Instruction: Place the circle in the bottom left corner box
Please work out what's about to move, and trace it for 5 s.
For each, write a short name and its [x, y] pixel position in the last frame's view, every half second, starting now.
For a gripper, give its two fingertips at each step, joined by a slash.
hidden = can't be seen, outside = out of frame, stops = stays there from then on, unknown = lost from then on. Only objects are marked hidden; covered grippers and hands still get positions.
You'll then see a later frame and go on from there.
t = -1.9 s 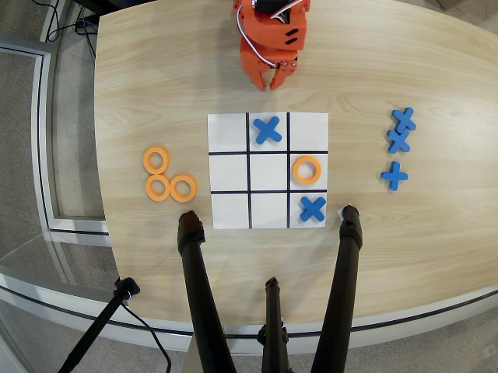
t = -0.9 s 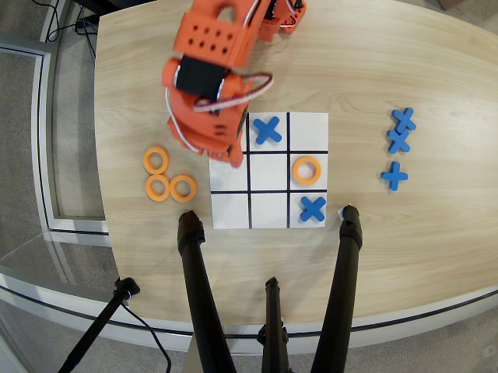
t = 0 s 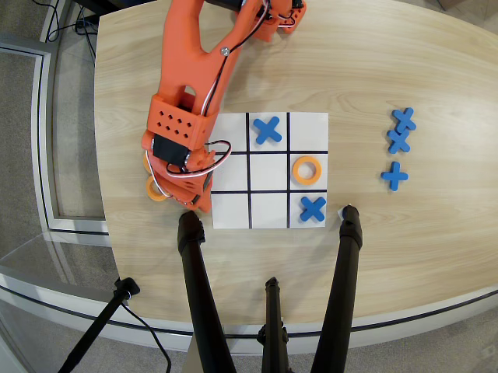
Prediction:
orange ring: hidden [183, 188] [183, 188] [183, 184] [184, 175] [184, 165] [184, 159] hidden hidden hidden hidden
gripper: [183, 195]/[201, 208] [186, 192]/[203, 206] [189, 190]/[205, 204] [190, 189]/[206, 202] [191, 180]/[206, 194] [192, 166]/[207, 179] [186, 145]/[201, 158] [179, 119]/[192, 133] [177, 103]/[178, 105] [171, 114]/[173, 116] [293, 157]/[296, 159]

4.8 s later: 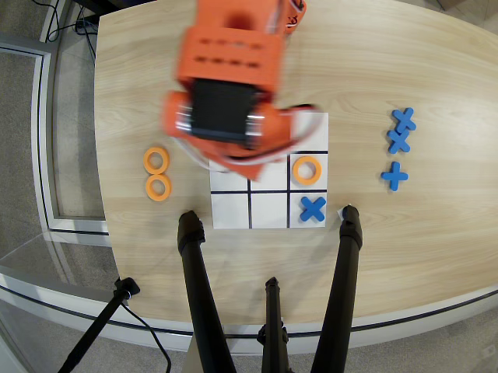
orange ring: hidden [319, 152] [300, 120] [303, 123] [307, 126] stops
gripper: [232, 144]/[235, 146] [331, 155]/[334, 156] [311, 123]/[314, 123] [314, 127]/[316, 128] [317, 128]/[320, 129] [318, 130]/[320, 130] [314, 133]/[324, 136] [312, 117]/[326, 118] [273, 93]/[279, 92] [265, 94]/[265, 94] [190, 25]/[190, 25]

